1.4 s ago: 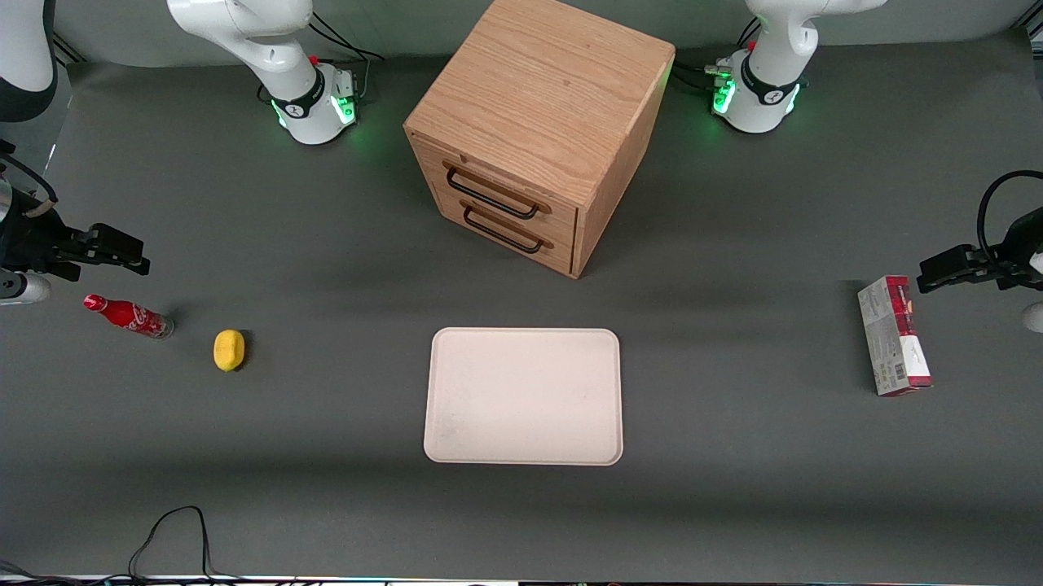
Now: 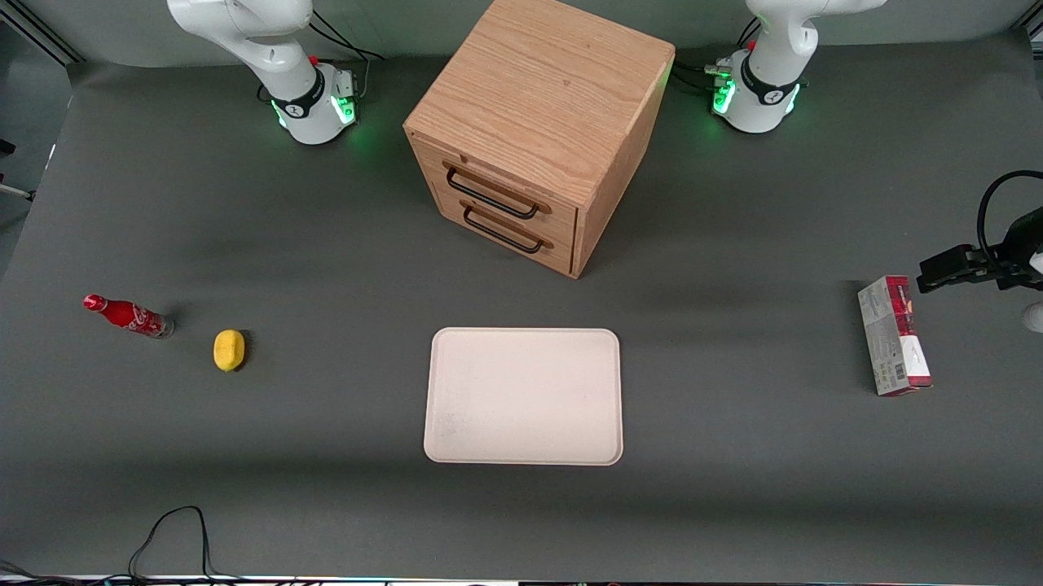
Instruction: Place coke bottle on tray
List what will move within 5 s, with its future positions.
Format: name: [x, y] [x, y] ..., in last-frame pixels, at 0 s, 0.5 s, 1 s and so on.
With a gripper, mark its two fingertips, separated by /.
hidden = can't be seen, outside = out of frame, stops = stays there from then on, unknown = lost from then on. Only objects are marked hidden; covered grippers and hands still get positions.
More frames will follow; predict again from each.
red coke bottle: [130, 317] [130, 317] [130, 317] [130, 317] [130, 317] [130, 317] [125, 318] [72, 302] [14, 273] [81, 279] [272, 291]
gripper: outside outside/[2, 234] [38, 266]/[86, 263] [58, 288]/[104, 286] [74, 302]/[119, 299] [85, 306]/[119, 304] [96, 307]/[111, 306] [34, 301]/[51, 298] outside [5, 266]/[30, 257] [232, 278]/[255, 267]

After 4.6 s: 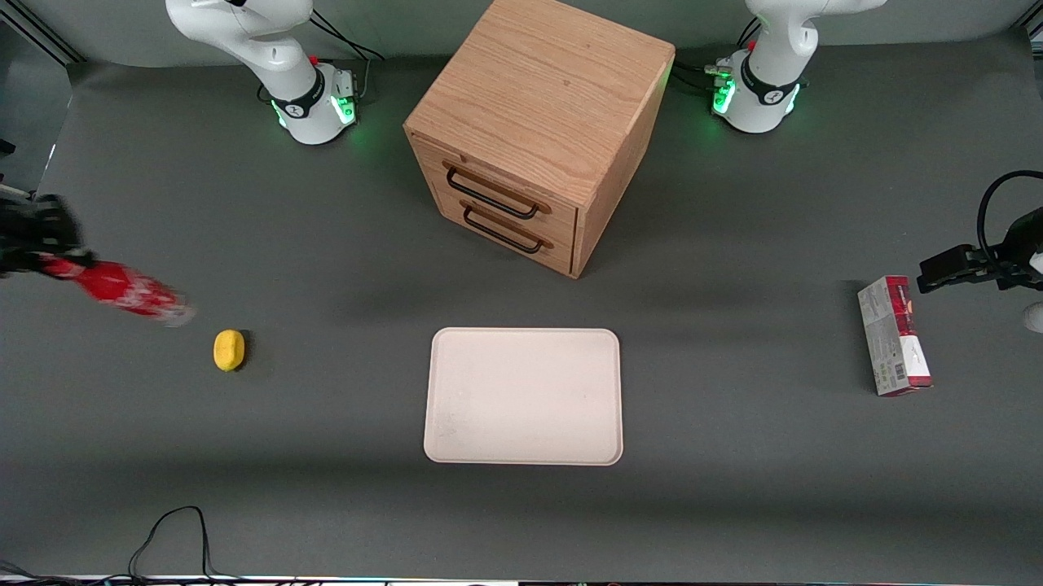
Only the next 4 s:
red coke bottle: [124, 288] [315, 297] [400, 332] [438, 387] [452, 404] stops
gripper: [77, 274]/[101, 264] [298, 273]/[320, 262] [376, 319]/[396, 308] [428, 392]/[444, 383] [434, 401]/[449, 392] [421, 411]/[460, 390] [360, 352]/[420, 323] [196, 290]/[265, 274] [99, 256]/[163, 253]

